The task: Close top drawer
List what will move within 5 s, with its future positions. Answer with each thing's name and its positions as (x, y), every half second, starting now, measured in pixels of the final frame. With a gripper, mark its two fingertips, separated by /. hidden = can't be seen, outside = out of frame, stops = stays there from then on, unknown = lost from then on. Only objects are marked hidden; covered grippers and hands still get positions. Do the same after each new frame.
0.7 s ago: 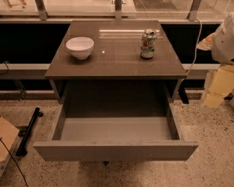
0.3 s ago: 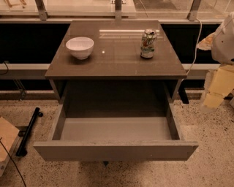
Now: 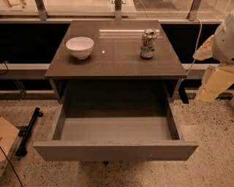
gray top drawer: (116, 120) (116, 120) (116, 120) (116, 120) (116, 120) (116, 120) (116, 117) (116, 114) (116, 114) (116, 107) (116, 107)
robot gripper with yellow fingers: (194, 57)/(198, 103) (189, 87)/(192, 103) (185, 106)/(187, 112) (180, 120)/(183, 125) (176, 134)/(178, 138) (167, 147)/(168, 151) (158, 151)/(159, 155) (149, 152)/(150, 156) (146, 148)/(147, 152) (141, 141)/(142, 145) (137, 138)/(138, 141)

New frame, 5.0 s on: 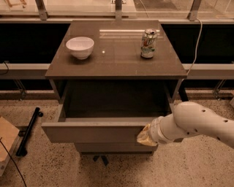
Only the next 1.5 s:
gray top drawer: (116, 107) (116, 103) (116, 100) (116, 98)
robot gripper with yellow fingers: (137, 138)/(138, 141) (138, 132)/(138, 135) (139, 126)/(138, 129) (139, 122)/(139, 125)

